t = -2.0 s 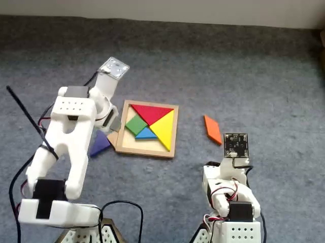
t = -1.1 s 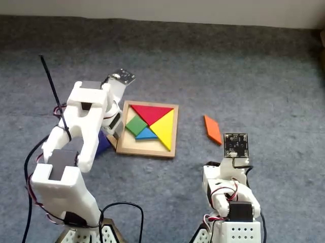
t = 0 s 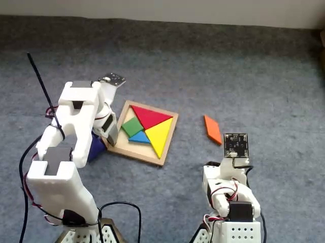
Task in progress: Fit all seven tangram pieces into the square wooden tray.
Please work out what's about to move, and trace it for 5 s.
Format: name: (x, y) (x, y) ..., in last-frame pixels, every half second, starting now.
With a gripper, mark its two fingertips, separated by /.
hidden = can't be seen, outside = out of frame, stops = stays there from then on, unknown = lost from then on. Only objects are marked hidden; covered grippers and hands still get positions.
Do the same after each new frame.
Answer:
square wooden tray: (143, 133) (143, 133) (144, 134) (145, 135) (146, 139) stops
small tan triangle: (107, 139) (107, 138) (107, 136) (108, 133) (108, 135) (108, 135) (108, 134) (108, 133) (109, 132) (117, 126) (129, 117)
large red triangle: (149, 117) (150, 117) (153, 120) (156, 122) (156, 125) stops
large yellow triangle: (159, 136) (159, 136) (159, 139) (160, 142) (160, 146) stops
green square: (133, 127) (133, 127) (134, 126) (136, 126) (137, 130) stops
left gripper: (100, 137)/(113, 146) (104, 138)/(113, 146) (105, 135)/(113, 142) (105, 132)/(113, 138) (105, 135)/(114, 143) (106, 135)/(115, 142) (106, 135)/(118, 143) (106, 133)/(117, 141) (106, 131)/(114, 137) (113, 125)/(120, 129) (125, 117)/(133, 120)

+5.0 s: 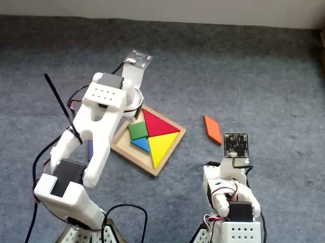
small tan triangle: (129, 117) (138, 119) (136, 118) (136, 118) (137, 117) (137, 117) (137, 117) (138, 117) (139, 117) hidden hidden
left gripper: (125, 117)/(133, 120) (134, 120)/(142, 123) (131, 120)/(142, 124) (128, 114)/(139, 117) (121, 107)/(132, 110) (125, 117)/(137, 120) (128, 126)/(139, 130) (123, 128)/(133, 131) (127, 127)/(136, 131) (129, 139)/(138, 143) (131, 146)/(140, 150)

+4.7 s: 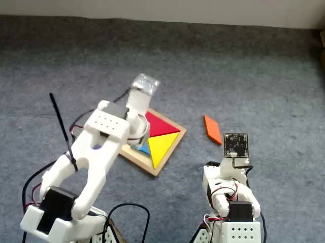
purple triangle: (95, 144) hidden hidden hidden hidden (95, 144) (95, 145) (95, 144) (96, 136) (109, 133) (121, 135)
left gripper: (129, 144)/(138, 148) (132, 148)/(141, 151) (130, 147)/(139, 150) (121, 138)/(131, 142) (108, 140)/(121, 145) (91, 149)/(110, 155) (89, 148)/(106, 154) (90, 143)/(102, 148) (92, 136)/(102, 139) (106, 135)/(116, 138) (118, 138)/(127, 141)

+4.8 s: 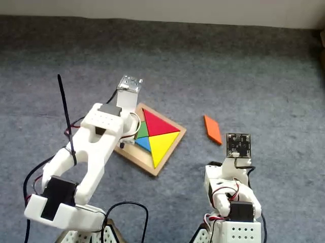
purple triangle: (121, 135) (120, 136) (119, 137) (119, 138) (124, 138) (125, 138) (125, 138) (125, 138) (125, 138) (126, 141) (126, 141)
left gripper: (118, 139)/(128, 141) (117, 138)/(127, 141) (115, 138)/(125, 140) (114, 138)/(125, 140) (119, 141)/(140, 146) (120, 145)/(142, 153) (117, 140)/(138, 145) (113, 133)/(133, 134) (105, 128)/(125, 129) (109, 137)/(119, 139) (102, 138)/(113, 140)

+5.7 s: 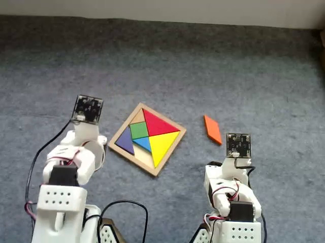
orange parallelogram: (213, 130) (213, 130) (213, 130) (213, 130) (213, 130) (213, 130) (213, 128) (213, 126) (191, 129) (160, 141) (149, 152)
left gripper: (89, 143)/(100, 145) (86, 151)/(97, 153) (85, 154)/(95, 156) stops
right gripper: (221, 165)/(211, 163) (225, 165)/(214, 163) (230, 155)/(215, 155) (230, 145)/(212, 145) (225, 138)/(208, 140) (221, 132)/(203, 134) (220, 129)/(204, 130) (219, 126)/(207, 128) (197, 128)/(185, 132) (166, 139)/(156, 146) (154, 149)/(145, 157)

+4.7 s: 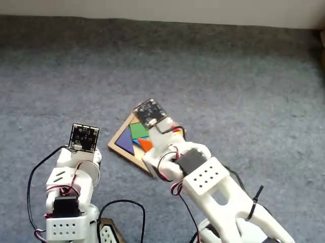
orange parallelogram: (150, 147) (148, 155) (146, 156) (147, 154) (147, 153) (146, 153) stops
right gripper: (155, 145)/(146, 153) (153, 152)/(145, 159) (151, 152)/(142, 159) (151, 152)/(142, 159) (151, 151)/(142, 159) (150, 152)/(141, 159) (149, 153)/(140, 160) (148, 153)/(139, 160) (148, 152)/(139, 160) (154, 152)/(145, 160) (174, 151)/(164, 155)

